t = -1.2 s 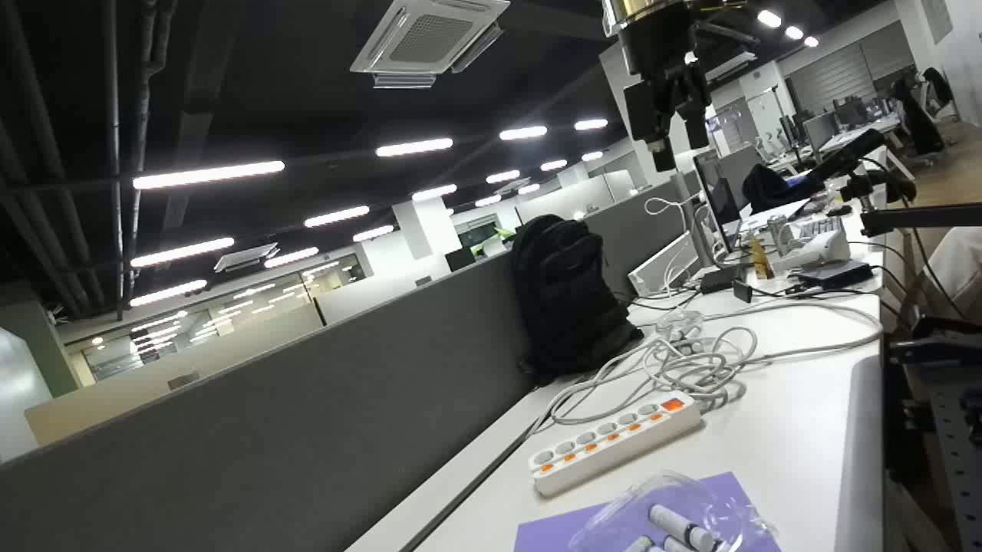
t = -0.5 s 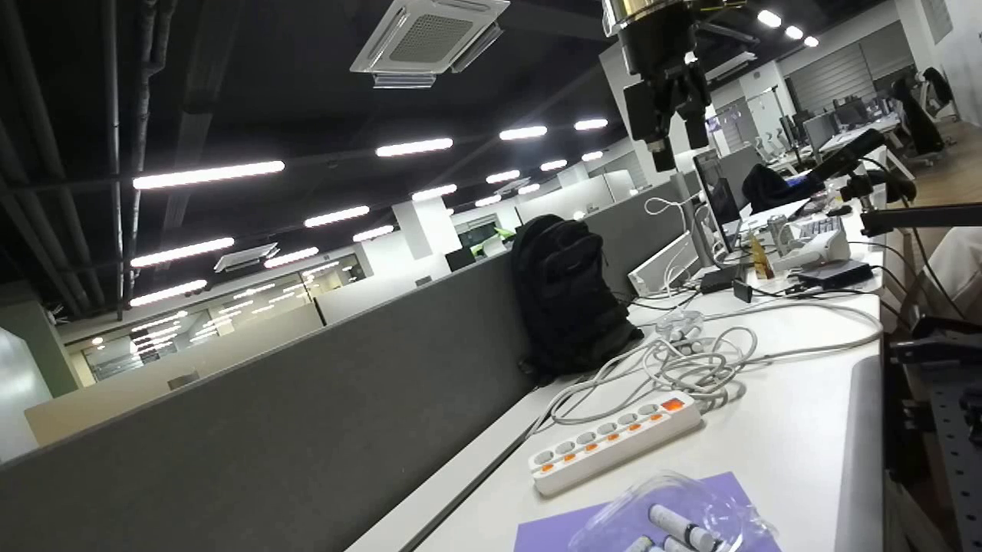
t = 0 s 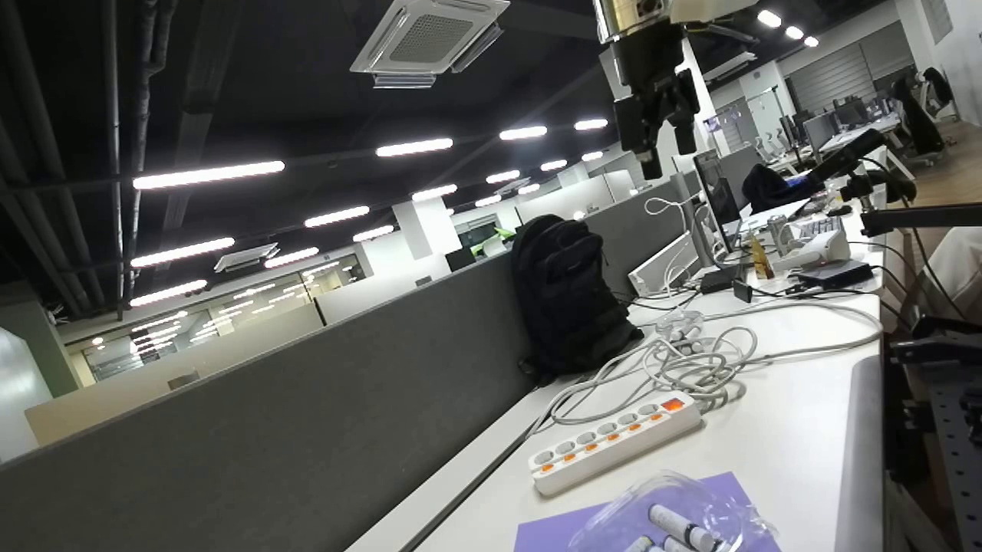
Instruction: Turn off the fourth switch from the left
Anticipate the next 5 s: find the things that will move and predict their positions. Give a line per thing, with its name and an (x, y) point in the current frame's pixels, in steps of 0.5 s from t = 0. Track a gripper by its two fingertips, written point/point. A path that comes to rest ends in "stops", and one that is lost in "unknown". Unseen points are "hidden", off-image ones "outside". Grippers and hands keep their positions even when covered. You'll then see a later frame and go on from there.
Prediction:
gripper: (683, 154)/(653, 176) (642, 209)/(610, 233) (598, 272)/(575, 290) (563, 315)/(556, 320) (560, 332)/(560, 332) (570, 338)/(570, 338) (597, 369)/(596, 369) (599, 397)/(599, 397) (599, 417)/(599, 418) (603, 426)/(603, 426) (608, 432)/(608, 432)

